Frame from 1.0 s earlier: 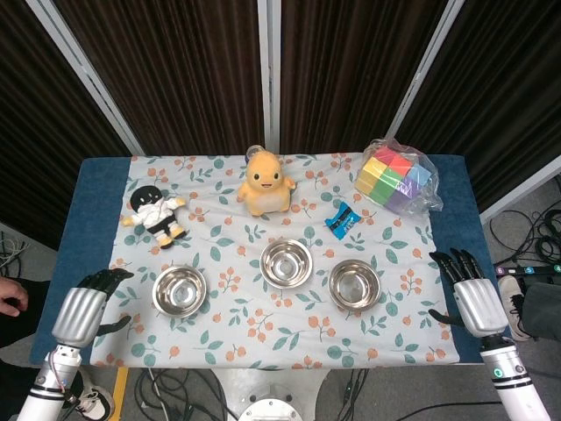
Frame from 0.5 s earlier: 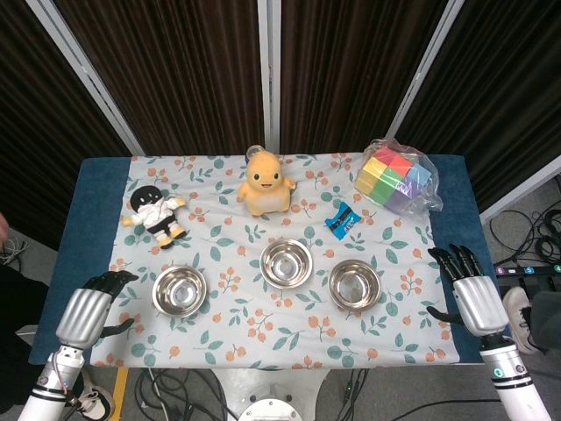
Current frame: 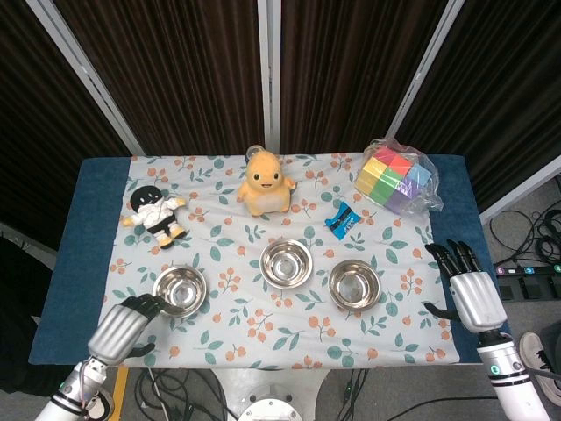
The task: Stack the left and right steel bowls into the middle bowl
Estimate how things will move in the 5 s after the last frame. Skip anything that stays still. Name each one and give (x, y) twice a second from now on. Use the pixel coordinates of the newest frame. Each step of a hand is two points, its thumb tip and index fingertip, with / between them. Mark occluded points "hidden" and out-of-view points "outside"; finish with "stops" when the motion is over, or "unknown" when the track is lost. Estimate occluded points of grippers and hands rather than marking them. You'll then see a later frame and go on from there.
steel bowl: (180, 291) (180, 291) (178, 291) (180, 290) (183, 291) (192, 289) (196, 286) (236, 273) (264, 265) (277, 262) (291, 261)
left robot hand: (154, 346)/(169, 304) (164, 340)/(180, 306) (172, 328)/(187, 303) (180, 323)/(192, 300) (187, 316)/(198, 297) (190, 315)/(199, 299) (197, 311)/(207, 294) (233, 297)/(245, 280) (264, 288)/(276, 268) (276, 283)/(288, 266) (277, 282)/(292, 262)
right robot hand: (424, 304)/(425, 246) (432, 304)/(433, 246) (434, 304)/(436, 246) (435, 305)/(436, 246) (437, 305)/(438, 246) (437, 305)/(438, 246) (437, 304)/(440, 245) (437, 296)/(446, 236) (444, 294)/(455, 234) (446, 293)/(459, 233) (450, 293)/(462, 234)
human hand: outside outside outside outside outside (2, 84)/(2, 70) outside (16, 261)/(25, 257) (25, 255)/(34, 252) (8, 309)/(18, 306) (11, 278)/(20, 275)

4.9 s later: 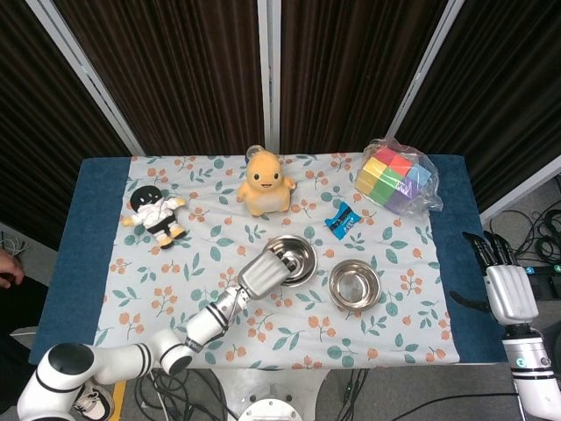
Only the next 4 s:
steel bowl: (354, 285) (354, 285) (354, 285) (355, 285) (356, 283) (352, 278) (325, 263) (304, 254) (295, 256)
left robot hand: (280, 283)/(295, 265) (261, 275)/(280, 252) (172, 290)/(184, 256) (128, 298)/(136, 260) (118, 300)/(124, 261) (115, 300)/(120, 261) (110, 299)/(114, 261) (107, 300)/(108, 261) (106, 299)/(106, 259)
right robot hand: (450, 293)/(463, 233) (449, 295)/(461, 235) (405, 307)/(402, 265) (375, 313)/(364, 281) (359, 310)/(348, 285) (348, 302)/(339, 283) (324, 289)/(314, 271) (303, 281)/(293, 263) (296, 278)/(281, 253)
human hand: (9, 286)/(18, 283) (19, 246)/(29, 244) (7, 304)/(18, 301) outside outside (29, 269)/(40, 265) (9, 288)/(19, 285) (3, 270)/(12, 268) (14, 270)/(26, 267)

